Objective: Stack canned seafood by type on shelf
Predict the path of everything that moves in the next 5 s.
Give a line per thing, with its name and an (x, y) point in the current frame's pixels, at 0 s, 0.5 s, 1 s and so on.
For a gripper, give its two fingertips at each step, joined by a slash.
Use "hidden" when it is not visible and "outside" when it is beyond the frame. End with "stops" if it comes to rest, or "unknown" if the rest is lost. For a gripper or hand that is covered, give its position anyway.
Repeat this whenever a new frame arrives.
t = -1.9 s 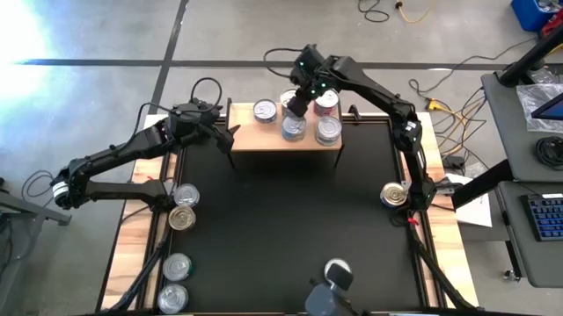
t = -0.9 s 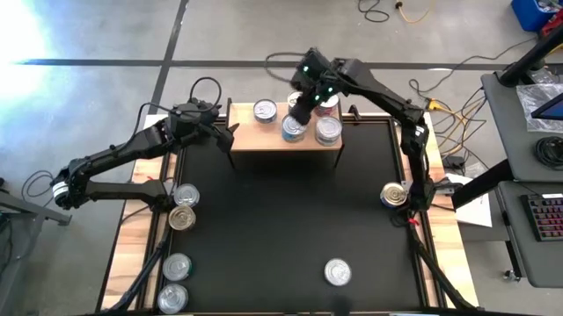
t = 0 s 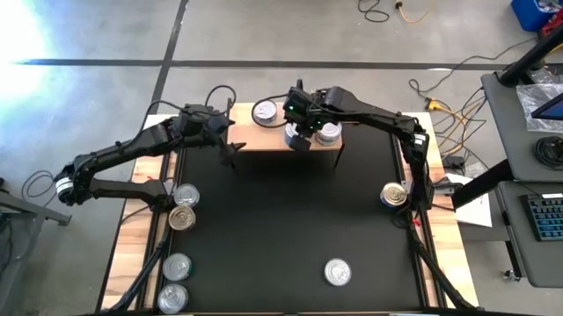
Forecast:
left gripper: (246, 144)/(236, 122) (247, 143)/(236, 120) (242, 143)/(232, 119) (236, 132)/(224, 111) (230, 122)/(216, 102) (244, 103)/(229, 90) (264, 110)/(262, 99) (269, 115)/(275, 105) (271, 117)/(279, 107) (275, 113)/(281, 104) (262, 119)/(269, 110)
right gripper: (291, 136)/(289, 122) (293, 135)/(291, 122) (287, 135)/(285, 124) (278, 128)/(275, 118) (268, 121)/(266, 113) (290, 105)/(289, 97) (322, 121)/(320, 111) (337, 124)/(336, 115) (345, 121)/(345, 114) stops

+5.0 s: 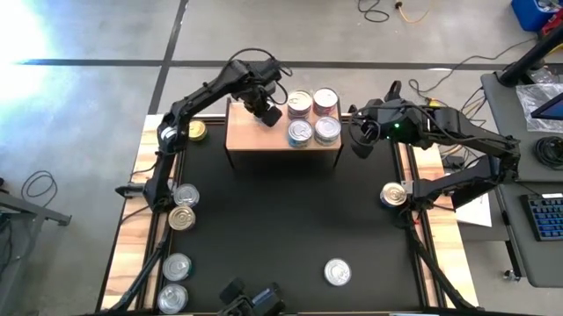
left gripper: (262, 119)/(269, 110) (267, 120)/(276, 109) (273, 121)/(283, 108) (263, 129)/(268, 118) (251, 139)/(247, 131) (235, 177)/(232, 166) (218, 232)/(221, 217) (223, 268)/(234, 255) (231, 279)/(246, 268) (226, 272)/(244, 259) (215, 256)/(232, 243)
right gripper: (343, 123)/(343, 116) (351, 126)/(351, 120) (360, 128)/(360, 125) (351, 163)/(351, 159) (337, 206)/(338, 202) (327, 239)/(328, 234) (319, 266)/(321, 261) (327, 278)/(329, 272) (341, 277)/(343, 271) (353, 287)/(354, 282) (351, 298)/(352, 294)

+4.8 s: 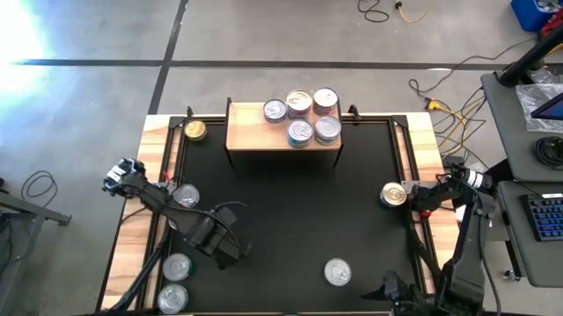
silver can with pale label: (186, 197) (186, 197) (186, 197) hidden hidden (186, 196) (208, 200) (235, 205) (264, 209) (268, 211) (276, 211)
left gripper: (222, 263)/(241, 250) (205, 245)/(219, 233) (196, 230)/(207, 219) (199, 222)/(208, 209) (202, 214)/(210, 199) (196, 207)/(202, 188) (210, 210)/(218, 191) (232, 216)/(245, 197) (258, 221)/(268, 198) (258, 230)/(267, 212) (265, 236)/(273, 222)
right gripper: (361, 298)/(362, 294) (335, 298)/(337, 294) (326, 291)/(328, 285) (340, 271)/(344, 265) (355, 251)/(359, 244) (359, 234)/(364, 226) (353, 227)/(356, 218) (348, 221)/(350, 212) (348, 212)/(350, 203) (345, 207)/(347, 198) (342, 203)/(343, 195)

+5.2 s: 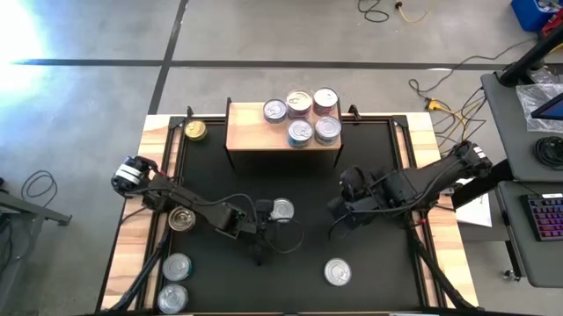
left gripper: (269, 237)/(277, 222) (273, 228)/(279, 208) (276, 228)/(281, 209) (278, 230)/(282, 212) (282, 229)/(286, 206) (280, 227)/(285, 204) (265, 223)/(270, 201) (244, 224)/(250, 202) (218, 240)/(227, 218) (229, 251)/(239, 226) (242, 252)/(251, 227)
right gripper: (340, 203)/(342, 194) (329, 222)/(329, 213) (325, 237)/(324, 228) (318, 244)/(316, 235) (313, 243)/(311, 234) (310, 242)/(308, 232) (309, 242)/(308, 232) (308, 242)/(308, 232) (306, 244)/(307, 234) (308, 255)/(309, 245) (304, 255)/(304, 244)

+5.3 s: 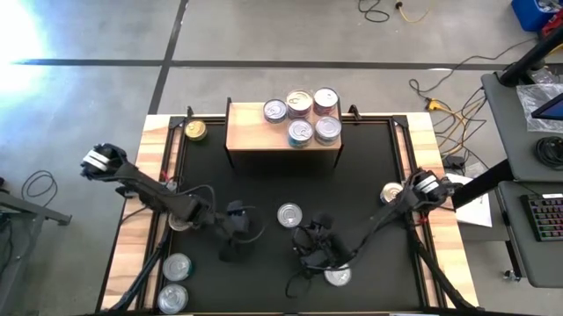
silver can with pale label: (289, 215) (289, 215) (292, 217) (295, 219) (288, 215) (272, 188) (266, 148) (265, 112) (271, 101) stops
left gripper: (252, 245)/(259, 219) (276, 229)/(281, 206) (290, 230)/(295, 206) (293, 232)/(299, 208) (286, 227)/(292, 203) (269, 201)/(274, 176) (264, 161)/(268, 136) (264, 125)/(269, 102) (268, 111)/(277, 91) stops
right gripper: (296, 245)/(296, 234) (300, 234)/(300, 221) (292, 229)/(291, 212) (286, 229)/(284, 212) (281, 224)/(280, 207) (273, 194)/(272, 176) (279, 150)/(278, 134) (286, 113)/(285, 100) (279, 106)/(278, 94) (273, 108)/(272, 96) (273, 110)/(271, 98)

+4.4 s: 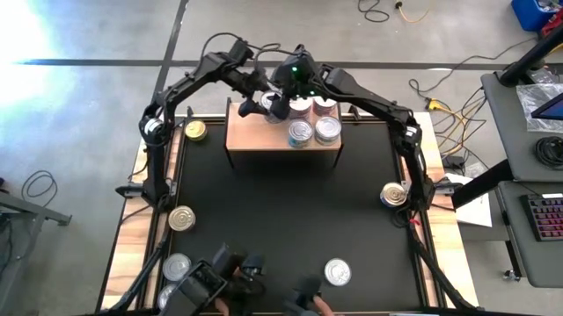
left gripper: (269, 113)/(278, 92) (270, 114)/(279, 93) (271, 116)/(279, 94) (271, 116)/(278, 95) (266, 113)/(270, 94) (261, 110)/(263, 93) (253, 114)/(253, 97) (242, 111)/(241, 94) (233, 111)/(230, 94) (219, 124)/(218, 108) (201, 134)/(199, 120)
right gripper: (274, 107)/(272, 96) (273, 109)/(271, 98) (272, 111)/(271, 99) (272, 113)/(270, 100) (273, 109)/(270, 98) (273, 106)/(271, 95) (293, 103)/(290, 94) (303, 104)/(300, 96) (299, 107)/(295, 99) (291, 114)/(288, 103) (277, 132)/(276, 115)

